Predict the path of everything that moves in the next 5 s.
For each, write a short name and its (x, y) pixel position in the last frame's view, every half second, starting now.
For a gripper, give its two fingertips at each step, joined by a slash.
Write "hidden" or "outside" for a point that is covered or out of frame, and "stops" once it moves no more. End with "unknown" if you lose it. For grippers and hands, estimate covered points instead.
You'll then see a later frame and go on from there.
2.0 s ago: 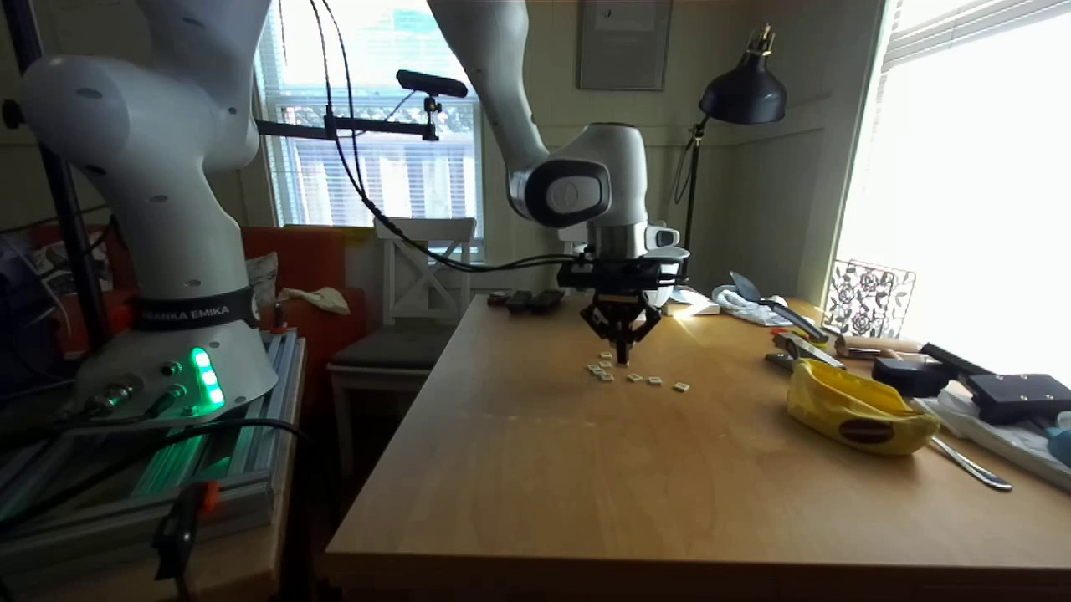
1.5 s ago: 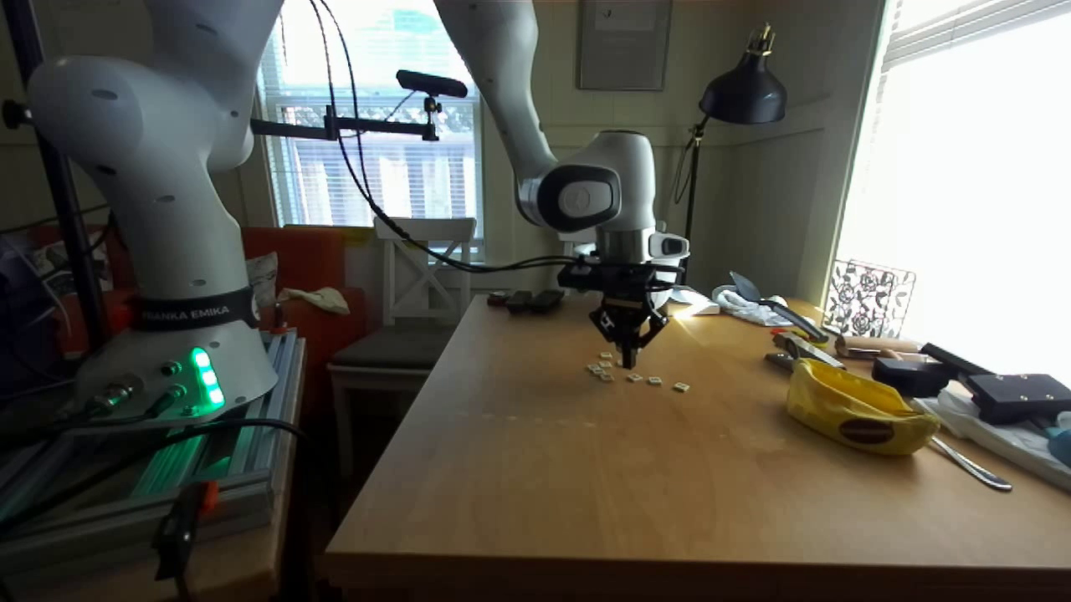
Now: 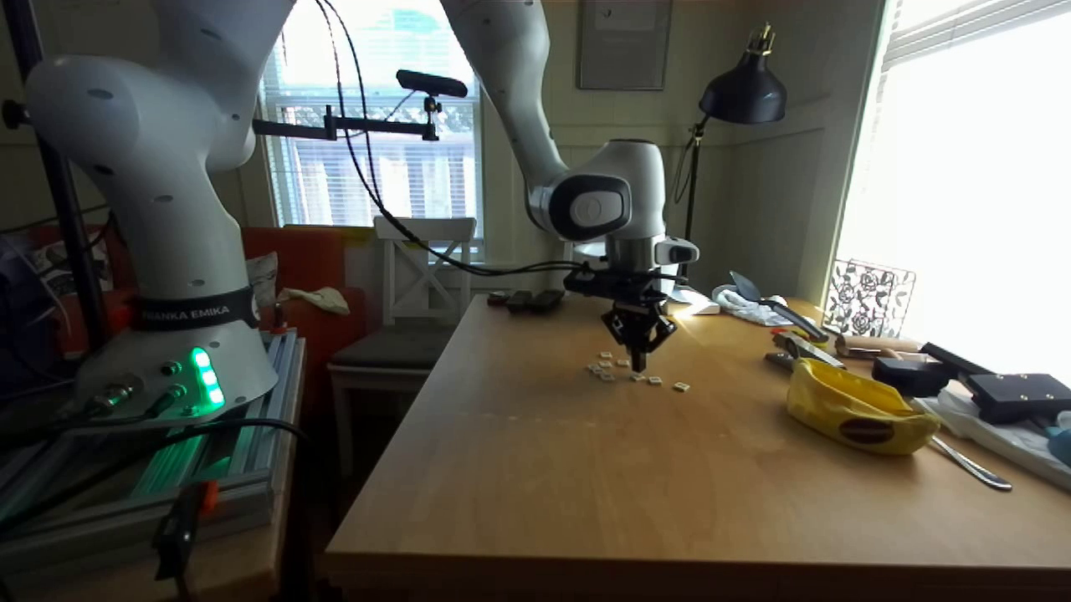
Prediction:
cream letter tile: (634, 378) (634, 378) (634, 378) (633, 378) (625, 380) (618, 381) stops
gripper: (640, 369)/(639, 369) (639, 374)/(639, 374) (638, 375)/(638, 375) (635, 377)/(634, 377) (626, 378)/(625, 378) (619, 378)/(618, 378) stops

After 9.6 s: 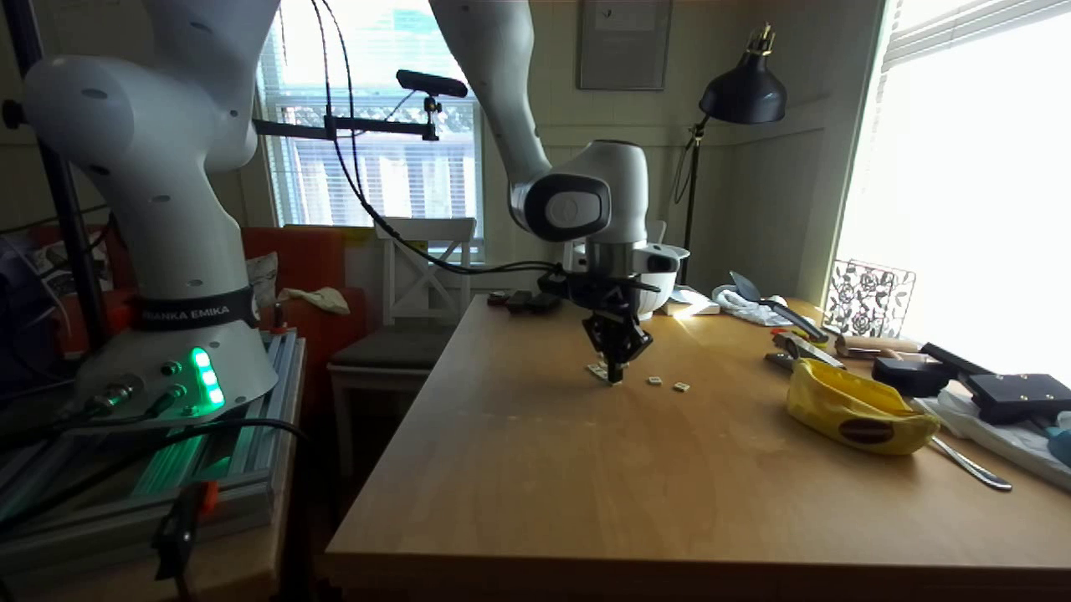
cream letter tile: (654, 381) (654, 381) (654, 381) (654, 381) (654, 381) (654, 381) (654, 381) (652, 381) (641, 384) (631, 386) (629, 388)
gripper: (616, 379)/(616, 379) (622, 373)/(622, 373) (643, 361)/(643, 361) (659, 357)/(659, 357) (658, 369)/(658, 369) (658, 377)/(658, 377) (659, 378)/(659, 378) (658, 377)/(657, 377) (645, 378)/(644, 378) (634, 381)/(634, 381) (632, 383)/(631, 383)

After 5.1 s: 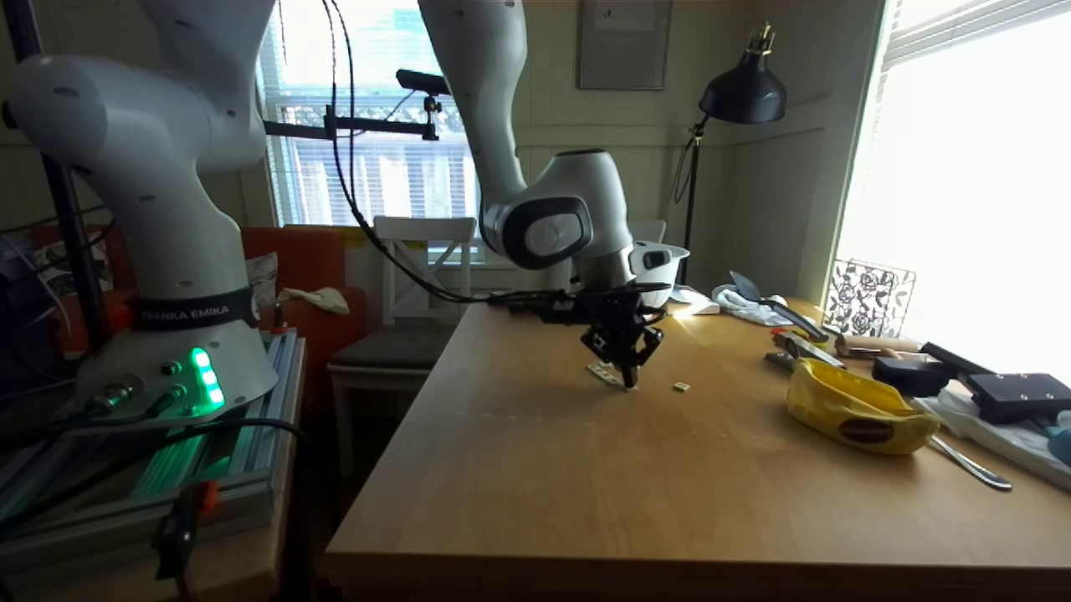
gripper: (631, 383)/(631, 383) (631, 383)/(631, 383) (630, 383)/(630, 383) (623, 383)/(623, 383) (621, 383)/(621, 383) (621, 383)/(621, 383) (621, 383)/(621, 383) (621, 383)/(621, 383) (620, 382)/(620, 382) (624, 377)/(623, 377) (618, 364)/(617, 364)

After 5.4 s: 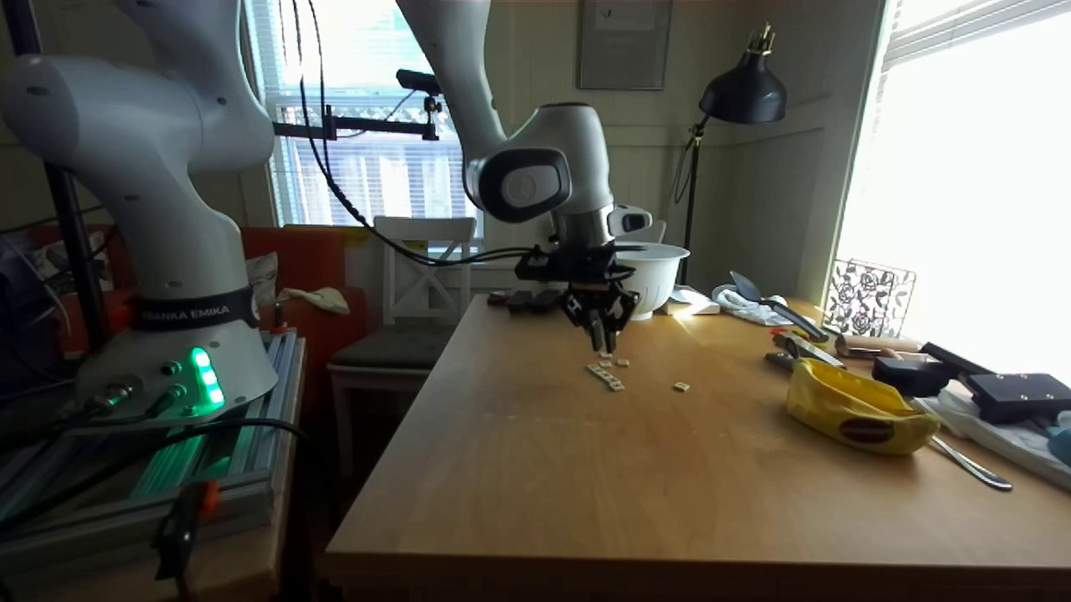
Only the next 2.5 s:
gripper: (612, 350)/(601, 349) (613, 335)/(578, 326) (618, 319)/(574, 307) stops

